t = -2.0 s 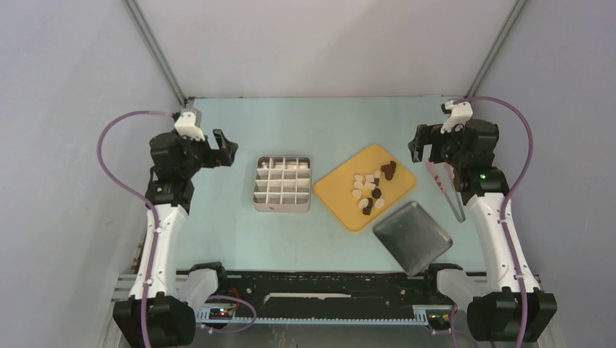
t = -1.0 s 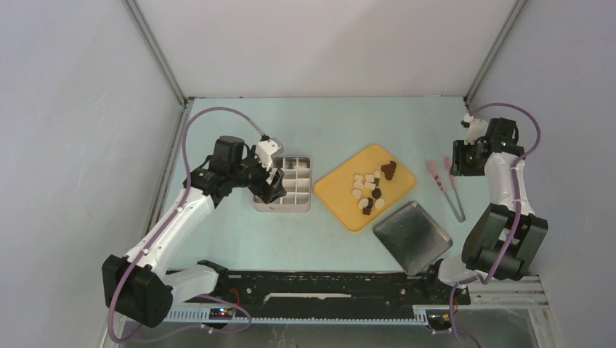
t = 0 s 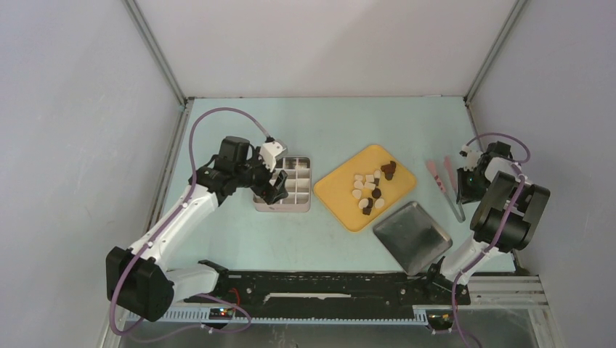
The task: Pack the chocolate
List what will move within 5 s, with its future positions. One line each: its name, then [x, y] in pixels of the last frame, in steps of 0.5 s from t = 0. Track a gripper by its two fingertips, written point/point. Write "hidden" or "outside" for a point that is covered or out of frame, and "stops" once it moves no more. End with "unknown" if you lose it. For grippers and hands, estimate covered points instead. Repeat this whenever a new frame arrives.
pink-tipped metal tongs: [447, 186] [443, 178] [409, 186] [375, 213] [373, 213] [375, 217] [364, 203] [364, 206] [365, 207] [370, 243] [376, 254]
robot's left gripper: [273, 178]/[288, 194] [294, 191]/[301, 211] [342, 167]/[341, 188] [336, 193]/[334, 209] [339, 198]/[337, 209] [336, 215]/[336, 215] [333, 212]/[333, 212] [336, 217]/[336, 217] [335, 215]/[335, 217] [288, 166]/[297, 183] [323, 204]/[329, 221]
robot's right gripper: [458, 202]/[461, 202] [457, 203]/[457, 203] [403, 194]/[403, 194] [385, 214]/[385, 214] [386, 215]/[386, 215] [384, 218]/[386, 212] [375, 212]/[382, 190] [371, 218]/[374, 198] [372, 218]/[374, 204] [382, 201]/[383, 199] [393, 190]/[401, 183]

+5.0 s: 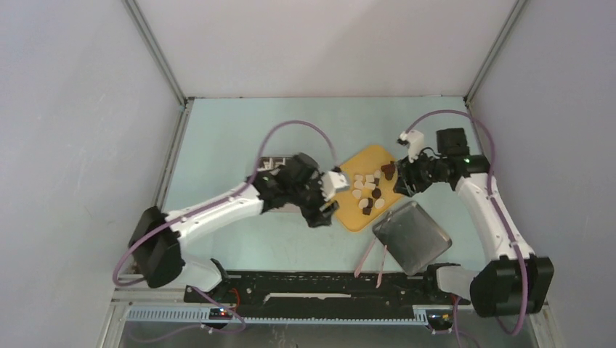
pink-tipped metal tongs: [376, 254] [376, 254] [374, 251] [372, 246] [369, 249] [362, 252] [363, 245] [363, 239] [362, 235] [363, 232] [365, 231]
robot's left gripper: [324, 205]/[330, 222] [366, 238]/[373, 254] [364, 248]/[366, 252] [362, 244]/[363, 248] [355, 249]/[355, 249] [348, 241]/[348, 241] [346, 239]/[346, 239] [352, 233]/[352, 233] [350, 225]/[350, 225] [350, 225]/[350, 225] [349, 219]/[348, 224]
robot's right gripper: [394, 190]/[402, 182] [423, 178]/[442, 176] [429, 171]/[450, 168] [425, 172]/[444, 169] [424, 172]/[442, 169] [389, 218]/[399, 199] [382, 246]/[381, 221] [381, 247]/[381, 224] [377, 239]/[377, 224] [376, 234]/[376, 224] [376, 231]/[376, 225]

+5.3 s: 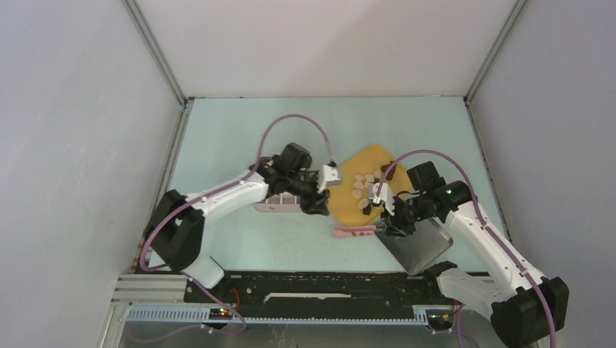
pink-tipped metal tongs: [367, 231] [376, 214] [377, 199] [378, 185] [378, 176] [377, 177] [367, 174] [324, 157] [286, 152] stops
white chocolate piece: [359, 178] [359, 178] [359, 178] [359, 178] [359, 178] hidden hidden hidden hidden hidden [264, 165]
robot's left gripper: [328, 204]/[329, 213] [287, 180]/[292, 189] [270, 181]/[277, 190] [264, 182]/[272, 190] [263, 181]/[271, 190] [263, 180]/[271, 189] [258, 181]/[267, 189] [219, 181]/[234, 185] [214, 187]/[236, 194] [216, 190]/[239, 197] [218, 189]/[241, 197]
robot's right gripper: [382, 234]/[383, 229] [387, 221]/[389, 218] [391, 191]/[394, 189] [386, 181]/[390, 179] [383, 183]/[388, 180] [384, 185]/[389, 182] [379, 182]/[382, 180] [333, 158]/[335, 155] [299, 158]/[300, 156] stops

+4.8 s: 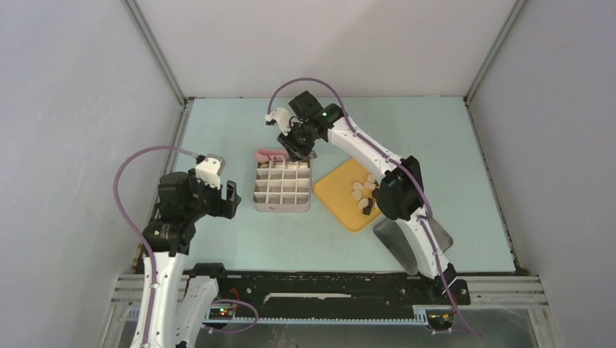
pink-tipped metal tongs: [283, 156] [324, 169] [373, 190] [375, 192] [368, 194] [344, 179] [313, 165] [293, 155] [309, 159] [352, 164] [375, 173]
white chocolate piece: [356, 193] [356, 193] [356, 193] [356, 193] [355, 194] hidden hidden hidden hidden [278, 166] [278, 166]
robot's left gripper: [217, 190]/[240, 197] [223, 188]/[245, 196] [228, 190]/[249, 197] [229, 190]/[249, 197] stops
robot's right gripper: [292, 160]/[294, 156] [343, 163]/[345, 159] [381, 198]/[385, 193] [384, 197]/[388, 192] [381, 201]/[385, 198] [371, 190]/[373, 187] [318, 164]/[319, 161] [303, 159]/[305, 155] [306, 160]/[309, 156] [373, 173]/[376, 169] [383, 180]/[388, 175]

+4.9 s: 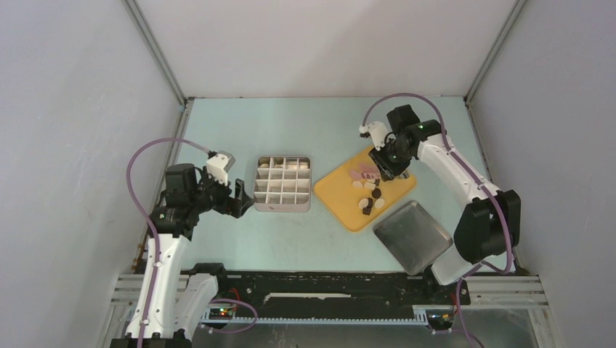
pink-tipped metal tongs: [375, 173] [372, 176] [371, 183] [341, 172] [309, 157] [314, 159] [374, 172] [396, 184] [396, 191] [396, 201] [390, 196]
white chocolate piece: [358, 185] [356, 180] hidden hidden hidden [289, 165] stops
white oval chocolate piece: [379, 203] [379, 203] [379, 203] [379, 203] [379, 203] [379, 203] [379, 203] [379, 203] [379, 202] [379, 200] [370, 194]
robot's right gripper: [384, 179]/[389, 174] [381, 184]/[385, 179] [380, 188]/[383, 186] [350, 171]/[351, 168] [319, 159]/[321, 156] [322, 161]/[324, 158] [377, 172]/[380, 168] [404, 189]/[408, 186] [406, 201]/[412, 195] [406, 208]/[412, 203] [407, 210]/[411, 206]

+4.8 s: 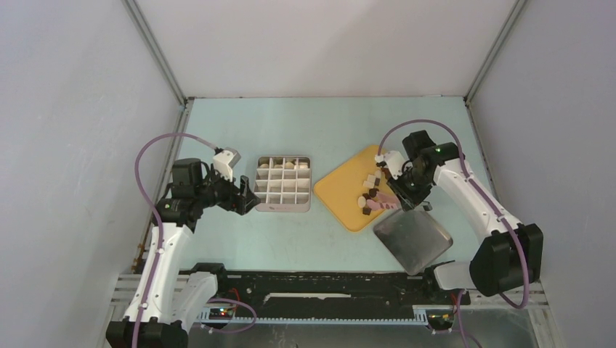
pink-tipped metal tongs: [395, 202] [382, 188] [342, 165] [321, 158] [318, 158] [329, 163] [349, 171] [370, 179] [381, 183] [379, 184] [347, 168]
white oval chocolate piece: [376, 200] [361, 184] [321, 163] [301, 157] [300, 160] [301, 163] stops
robot's right gripper: [405, 209]/[409, 205] [401, 199]/[404, 195] [353, 169]/[356, 165] [328, 161]/[331, 157] [330, 161]/[332, 157] [330, 162]/[334, 155] [375, 183]/[378, 179] [386, 192]/[389, 188] [392, 186]/[395, 182] [392, 193]/[395, 190] [363, 174]/[365, 171]

